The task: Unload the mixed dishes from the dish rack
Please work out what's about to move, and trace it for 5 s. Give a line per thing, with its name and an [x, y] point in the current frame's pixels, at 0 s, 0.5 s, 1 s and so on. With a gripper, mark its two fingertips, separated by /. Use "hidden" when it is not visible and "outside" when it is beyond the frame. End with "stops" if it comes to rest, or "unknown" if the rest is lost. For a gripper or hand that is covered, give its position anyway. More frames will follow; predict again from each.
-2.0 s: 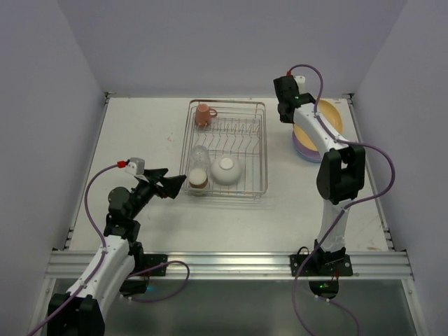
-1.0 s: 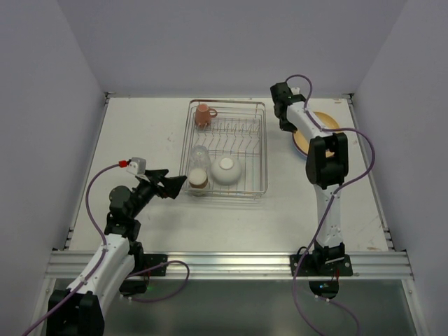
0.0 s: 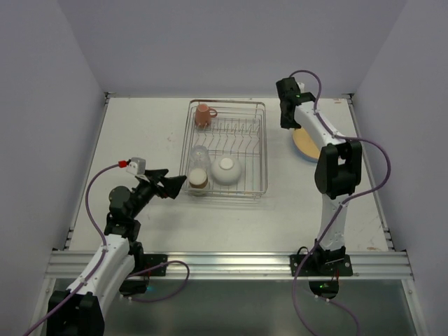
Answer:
robot's left gripper: [168, 170]/[185, 175] [168, 170]/[185, 175] [167, 172]/[184, 176] [164, 155]/[184, 158] [178, 142]/[202, 143] [181, 144]/[205, 150] [185, 149]/[208, 156] [188, 150]/[210, 159] [188, 151]/[209, 160] [190, 149]/[210, 159] [193, 148]/[210, 157]
robot's right gripper: [290, 128]/[296, 128] [282, 130]/[296, 132] [269, 123]/[293, 126] [265, 123]/[288, 125] [263, 124]/[286, 125] [262, 122]/[284, 123] [260, 123]/[282, 123] [257, 126]/[278, 127] stops

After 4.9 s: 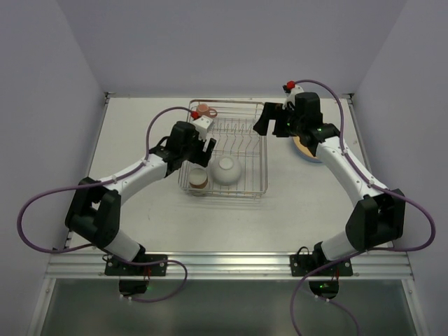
clear drinking glass: [199, 158] [199, 158] [198, 151] [205, 142] [214, 142] [210, 136] [214, 137] [217, 137] [219, 138] [226, 138] [233, 137]
robot's left gripper: [193, 148]/[210, 156] [194, 149]/[209, 156] [192, 142]/[208, 149] [190, 131]/[207, 137] [203, 136]/[216, 144] [192, 130]/[205, 138] [197, 128]/[209, 136] [202, 129]/[214, 137] [203, 129]/[215, 138] [214, 132]/[224, 142] [218, 134]/[228, 144]
robot's right gripper: [255, 127]/[276, 128] [255, 127]/[276, 128] [254, 127]/[276, 127] [249, 126]/[266, 123] [241, 135]/[250, 126] [242, 143]/[244, 130] [245, 148]/[239, 137] [246, 149]/[239, 139] [246, 149]/[240, 139] [246, 148]/[240, 141] [244, 145]/[244, 145]

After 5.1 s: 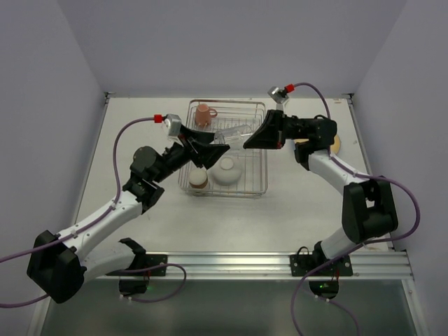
clear drinking glass: [234, 137] [235, 140] [237, 137] [252, 120] [281, 127] [291, 130] [289, 138] [286, 142] [283, 144] stops
robot's left gripper: [219, 134]/[228, 144] [209, 135]/[223, 145] [195, 130]/[214, 143] [193, 131]/[213, 143] [192, 134]/[213, 144] [191, 135]/[212, 144] [189, 134]/[211, 143] [189, 135]/[211, 143] [189, 135]/[211, 143] [189, 134]/[211, 143] [183, 136]/[207, 142]
robot's right gripper: [244, 145]/[244, 145] [244, 144]/[243, 144] [245, 139]/[244, 139] [252, 120]/[253, 120] [276, 125]/[277, 125] [284, 127]/[286, 127] [281, 136]/[282, 136] [278, 142]/[279, 142] [277, 142]/[278, 142] [274, 140]/[280, 140] [277, 137]/[284, 137]

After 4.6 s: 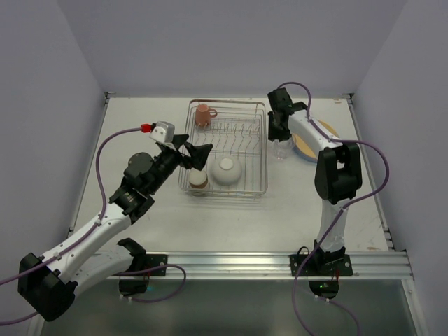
robot's left gripper: [189, 135]/[211, 143] [183, 135]/[207, 141] [182, 118]/[208, 123] [185, 103]/[209, 108] [193, 104]/[215, 109] [191, 102]/[211, 109] [194, 104]/[212, 110] [196, 104]/[213, 111] [199, 106]/[209, 111] [200, 106]/[210, 110] [201, 103]/[212, 108]
robot's right gripper: [274, 140]/[280, 140] [279, 134]/[286, 135] [276, 128]/[292, 130] [270, 126]/[295, 128] [269, 124]/[293, 126] [266, 123]/[290, 125] [265, 123]/[289, 125] stops

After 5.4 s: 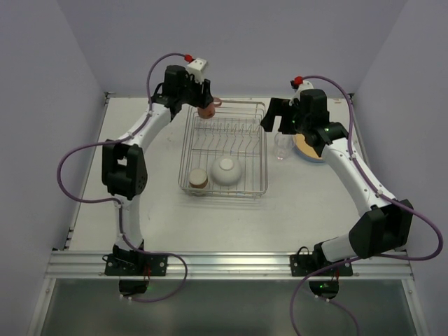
pink mug: [207, 107] [216, 102] [225, 95] [232, 103] [238, 110] [245, 116] [249, 120] [252, 124] [263, 122] [280, 124] [296, 126]
robot's left gripper: [202, 95]/[213, 99] [207, 91]/[217, 94] [213, 79]/[219, 82] [223, 86]/[228, 89] [230, 94]/[235, 97] [234, 101]/[239, 104] [236, 110]/[240, 113] [230, 112]/[238, 117] [219, 116]/[229, 125] [213, 127]/[225, 136] [194, 140]/[211, 149]
robot's right gripper: [262, 122]/[286, 123] [260, 123]/[281, 123] [255, 128]/[268, 122] [251, 132]/[258, 127] [250, 126]/[252, 123] [251, 126]/[252, 122] [252, 127]/[252, 126] [257, 128]/[257, 128] [265, 125]/[266, 125] [281, 121]/[282, 121] [291, 120]/[293, 120]

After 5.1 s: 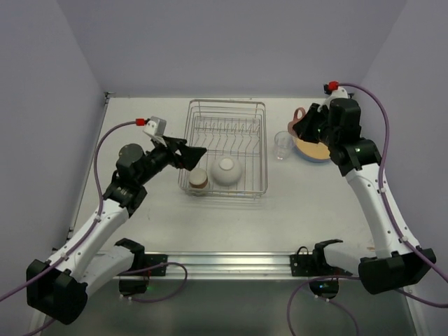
pink mug: [301, 127] [302, 143] [300, 165] [299, 165] [296, 164] [296, 164] [296, 164] [296, 164] [296, 164] hidden hidden
robot's left gripper: [187, 140]/[205, 148] [177, 160]/[197, 164] [172, 166]/[192, 169] [166, 161]/[187, 164] stops
robot's right gripper: [296, 125]/[297, 126] [294, 142]/[295, 143] [293, 166]/[294, 166] [292, 164]/[293, 164] [287, 157]/[296, 159] [290, 152]/[303, 154] [263, 143]/[286, 144] [232, 151]/[255, 148] [218, 160]/[242, 156] [217, 161]/[240, 158] [219, 162]/[238, 159]

